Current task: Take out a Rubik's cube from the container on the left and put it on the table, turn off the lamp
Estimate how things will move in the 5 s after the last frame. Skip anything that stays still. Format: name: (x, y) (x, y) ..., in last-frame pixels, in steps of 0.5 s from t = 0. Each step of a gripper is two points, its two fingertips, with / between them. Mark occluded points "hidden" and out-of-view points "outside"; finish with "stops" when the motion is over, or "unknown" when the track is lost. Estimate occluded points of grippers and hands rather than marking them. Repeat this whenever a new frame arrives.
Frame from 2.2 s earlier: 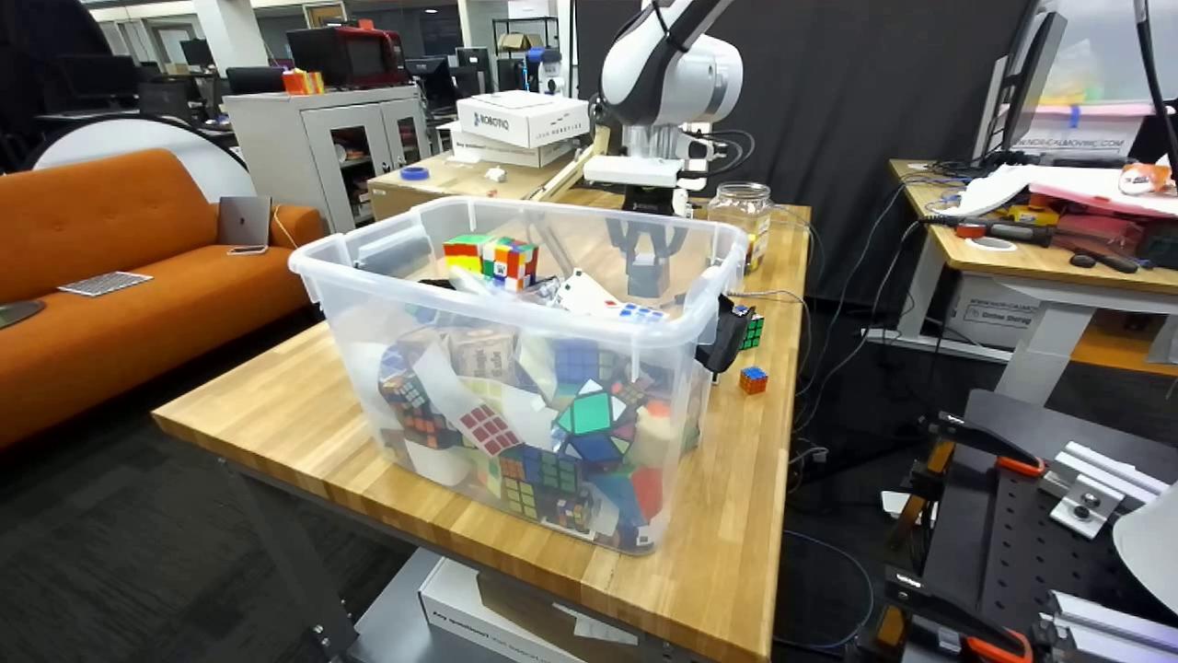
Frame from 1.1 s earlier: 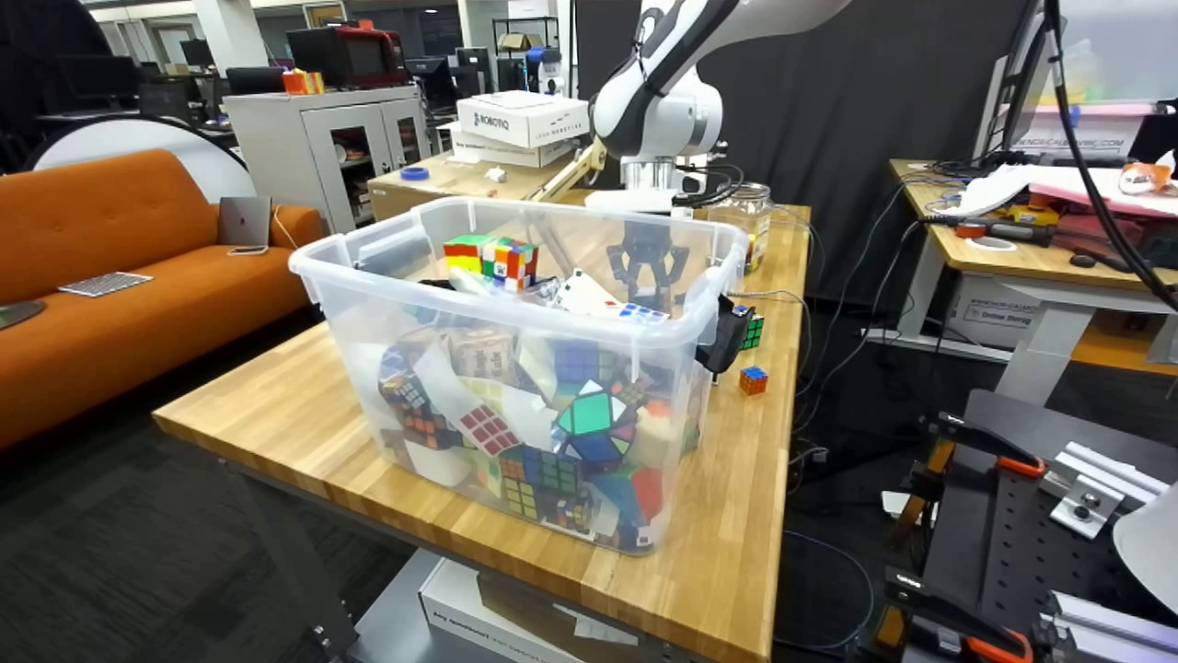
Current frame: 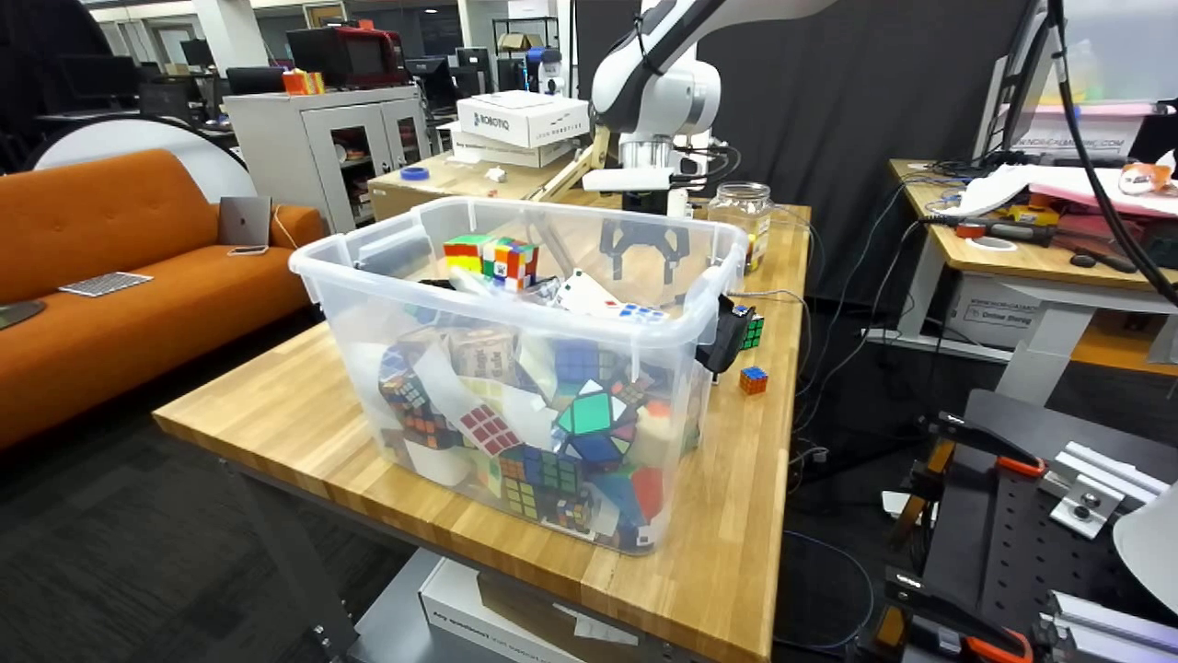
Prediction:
gripper: (667, 284)/(619, 280) (693, 227)/(649, 220) (712, 215)/(668, 207) (718, 205)/(681, 196) (703, 219)/(690, 214) (684, 223)/(683, 223) (694, 244)/(694, 244) (687, 244)/(687, 244) (688, 245)/(687, 245) (685, 266)/(684, 266) (687, 268)/(687, 268)

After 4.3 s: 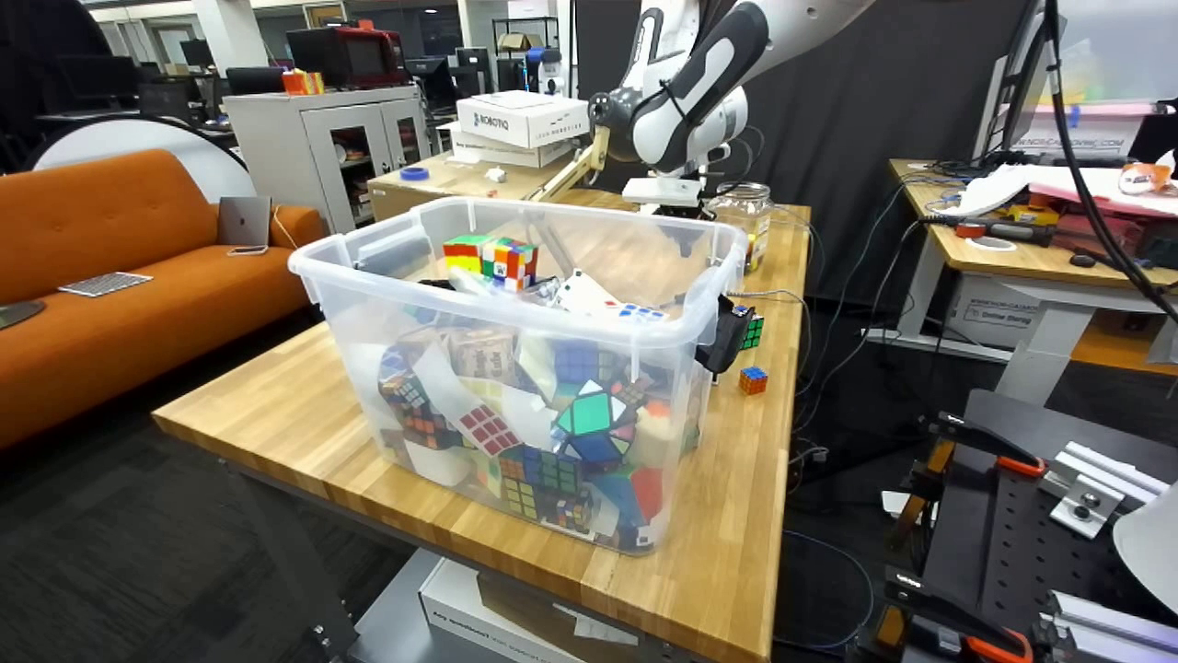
gripper: (686, 253)/(686, 253) (687, 269)/(687, 269) (687, 269)/(686, 269) (687, 271)/(686, 271) (691, 281)/(691, 281) stops

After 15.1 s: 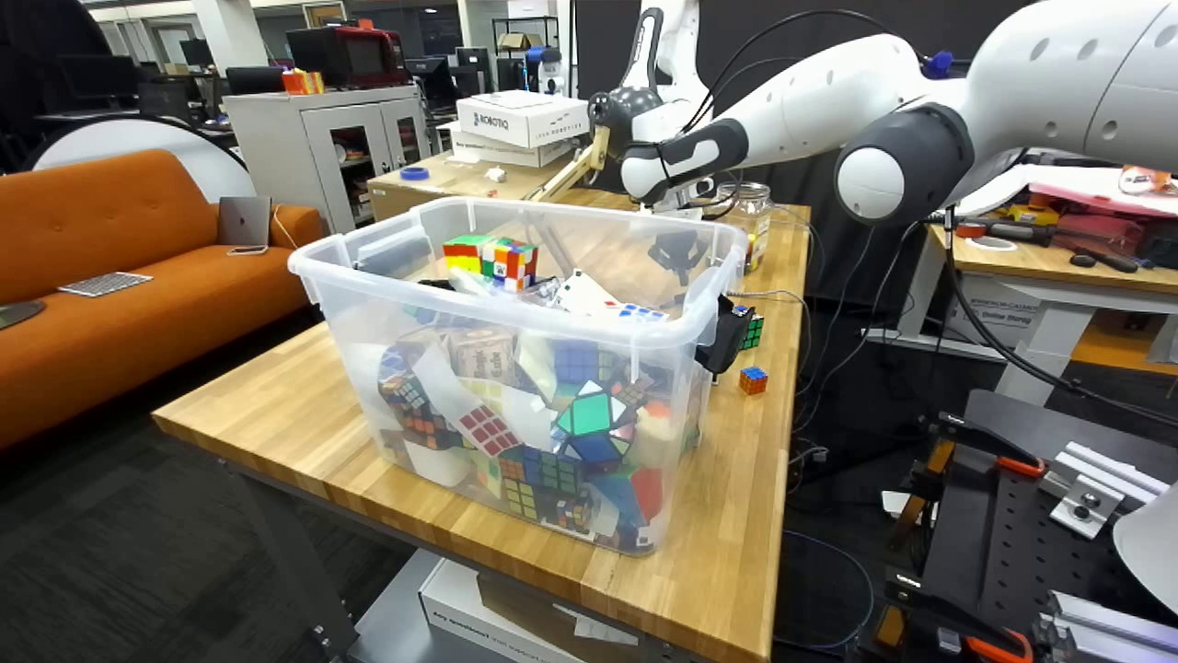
gripper: (685, 283)/(684, 283) (689, 287)/(689, 287) (690, 288)/(690, 288) (689, 286)/(688, 286) (689, 289)/(689, 289) (686, 287)/(686, 287) (675, 270)/(674, 270) (676, 268)/(675, 268) (676, 264)/(676, 264) (676, 258)/(675, 258) (674, 246)/(673, 246)

